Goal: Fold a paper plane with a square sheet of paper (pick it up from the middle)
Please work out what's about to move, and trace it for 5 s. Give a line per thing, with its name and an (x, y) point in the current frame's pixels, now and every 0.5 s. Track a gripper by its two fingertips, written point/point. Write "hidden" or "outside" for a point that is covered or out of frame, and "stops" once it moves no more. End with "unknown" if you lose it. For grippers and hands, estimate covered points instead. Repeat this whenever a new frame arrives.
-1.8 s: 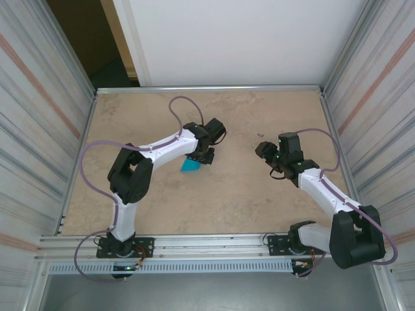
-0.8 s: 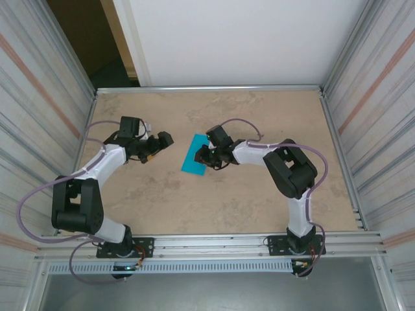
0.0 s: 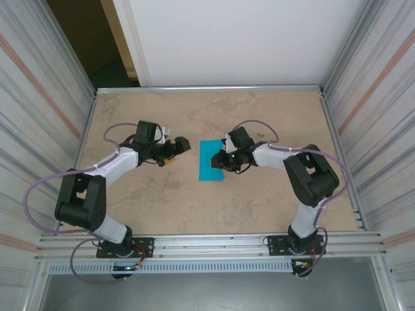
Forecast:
robot's left gripper: (176, 158)/(190, 148) (190, 170)/(203, 161) (195, 174)/(204, 168) (196, 177)/(204, 172) (198, 176)/(205, 171) (200, 176)/(207, 172) (201, 165)/(206, 161) (202, 161)/(206, 159) (204, 161)/(204, 161) (203, 158)/(203, 158) (203, 157)/(203, 157)
robot's right gripper: (212, 165)/(217, 167) (214, 161)/(218, 163) (214, 164)/(218, 166) (214, 163)/(218, 166) (215, 163)/(218, 166) (215, 163)/(218, 166) (214, 163)/(218, 166) (214, 163)/(218, 166) (214, 161)/(218, 165) (209, 154)/(223, 152) (200, 176)/(210, 166)

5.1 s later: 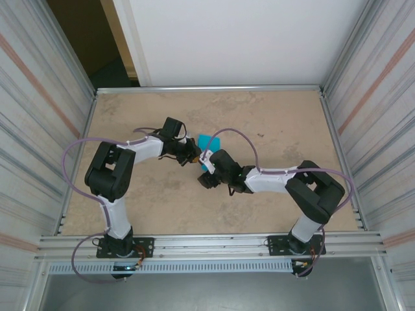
teal folded paper: (207, 154) (207, 154) (207, 155) (207, 155) (204, 162) (201, 168) stops
robot's left gripper: (203, 157)/(203, 157) (203, 158)/(203, 158) (203, 158)/(203, 158) (199, 158)/(203, 156) (191, 150)/(195, 146) (197, 157)/(200, 155) (197, 162)/(199, 161) stops
robot's right gripper: (201, 176)/(211, 165) (206, 171)/(214, 162) (206, 169)/(210, 164) (206, 169)/(207, 169) (202, 179)/(203, 178) (201, 186)/(201, 185) (205, 181)/(205, 181) stops

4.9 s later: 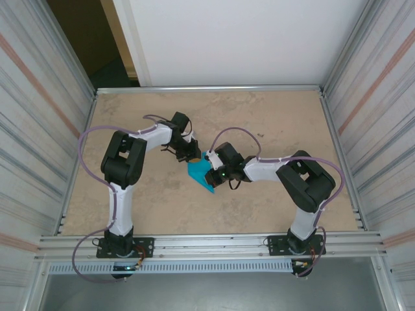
robot's left gripper: (199, 161)/(201, 160) (199, 161)/(201, 160) (199, 157)/(201, 156) (188, 163)/(192, 160) (197, 172)/(199, 170) (198, 174)/(200, 172) (199, 174)/(201, 172) (199, 174)/(200, 173) (198, 175)/(199, 174) stops

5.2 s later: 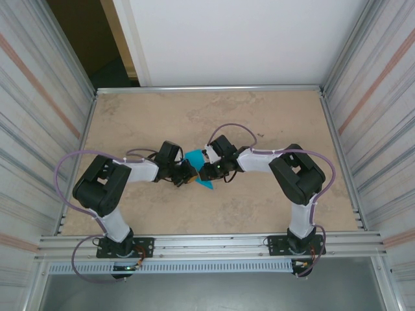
robot's right gripper: (201, 177)/(205, 176) (208, 170)/(212, 170) (202, 183)/(203, 182) (202, 183)/(203, 183) (203, 183)/(204, 183) (203, 183)/(204, 183) (203, 183)/(204, 183) (202, 180)/(203, 180) (202, 182)/(203, 182) (206, 183)/(207, 183) (205, 185)/(206, 185)

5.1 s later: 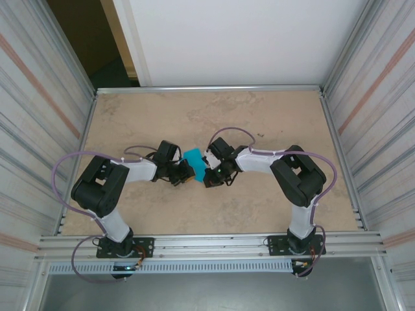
robot's left gripper: (194, 177)/(194, 176) (194, 176)/(195, 176) (194, 176)/(195, 176) (194, 176)/(195, 176) (194, 176)/(195, 176) (194, 176)/(195, 175) (198, 170)/(199, 170) (198, 170)/(199, 170) (198, 169)/(199, 168) (205, 171)/(205, 171) (205, 172)/(205, 172)
robot's right gripper: (206, 185)/(206, 185) (208, 184)/(209, 183) (207, 184)/(208, 184) (204, 182)/(205, 182) (209, 183)/(209, 183) (217, 186)/(217, 185) (205, 178)/(206, 178) stops

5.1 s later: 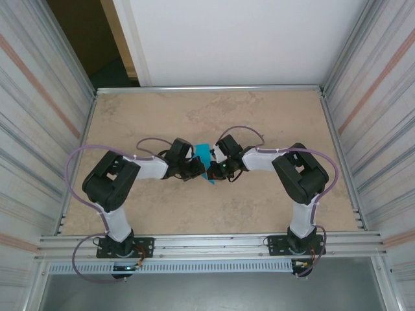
robot's left gripper: (205, 172)/(205, 172) (198, 170)/(198, 170) (184, 168)/(184, 168) (173, 164)/(175, 162) (180, 168)/(185, 163) (186, 173)/(190, 167) (187, 171)/(190, 167) (189, 168)/(192, 164) (190, 165)/(193, 160) (191, 163)/(193, 160) (192, 160)/(193, 159)
robot's right gripper: (208, 178)/(208, 178) (208, 177)/(208, 177) (207, 176)/(207, 176) (204, 171)/(210, 172) (203, 165)/(208, 166) (207, 168)/(210, 169) (208, 168)/(210, 169) (208, 168)/(210, 168) (209, 168)/(210, 168) (208, 168)/(210, 168) (207, 164)/(212, 165)

